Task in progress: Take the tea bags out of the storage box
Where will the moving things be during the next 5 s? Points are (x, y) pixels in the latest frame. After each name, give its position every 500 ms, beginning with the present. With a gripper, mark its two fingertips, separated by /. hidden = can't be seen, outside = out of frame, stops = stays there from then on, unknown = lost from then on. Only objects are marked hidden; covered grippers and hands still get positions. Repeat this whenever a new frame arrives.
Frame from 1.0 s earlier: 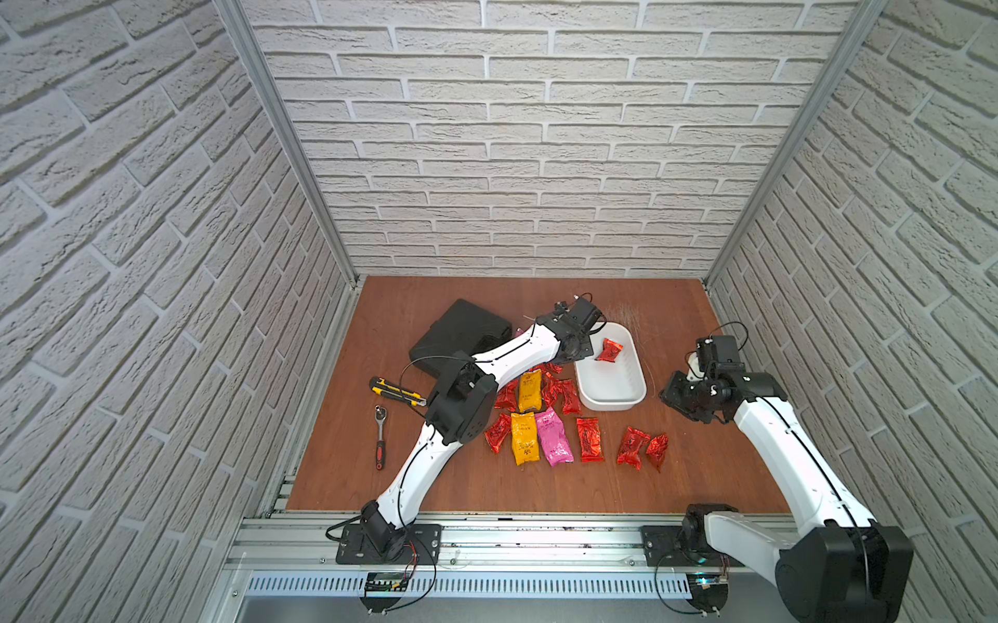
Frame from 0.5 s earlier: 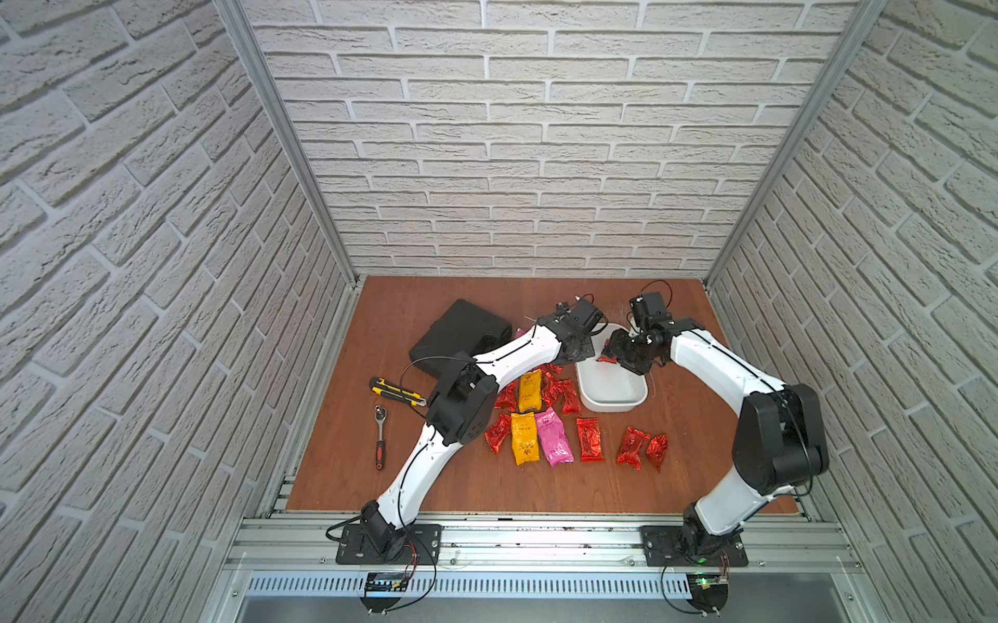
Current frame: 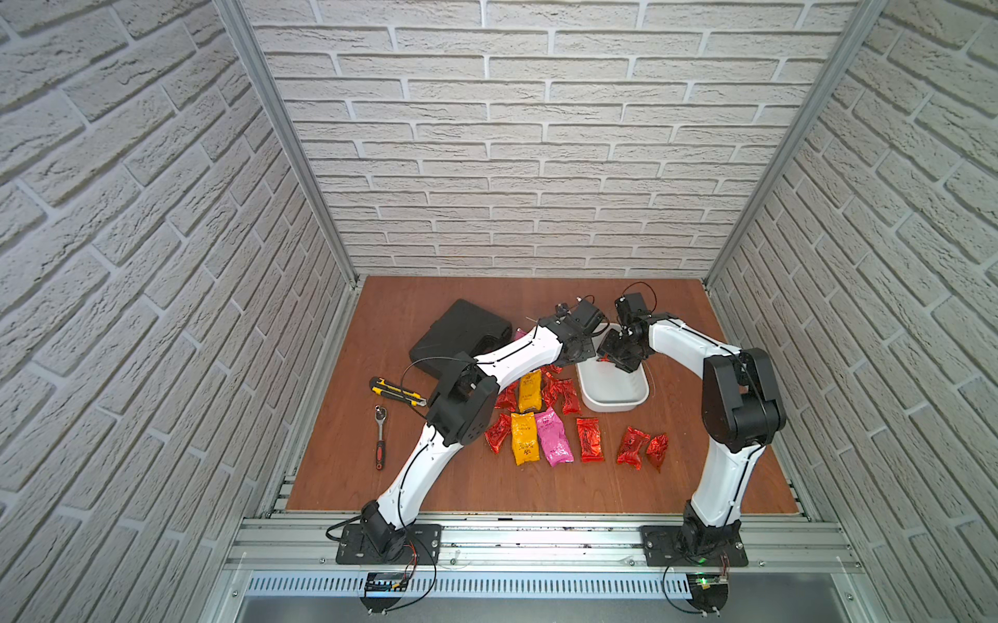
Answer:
red tea bag: (610, 352) hidden (638, 357) (613, 458) (577, 486) stops
robot's left gripper: (578, 355)/(580, 354) (578, 355)/(580, 354) (572, 350)/(585, 347) (538, 334)/(556, 329) (482, 357)/(499, 350) (421, 361)/(450, 346) (356, 380)/(397, 368) (370, 375)/(408, 371) (382, 363)/(418, 363) stops
robot's right gripper: (600, 354)/(616, 365) (610, 358)/(611, 359) (633, 370)/(634, 370) (613, 475)/(615, 475) (581, 504)/(589, 501) (593, 435)/(627, 426) (682, 367)/(725, 382) (687, 360)/(729, 370) (665, 362)/(702, 370) (640, 364)/(676, 366) (634, 365)/(671, 364)

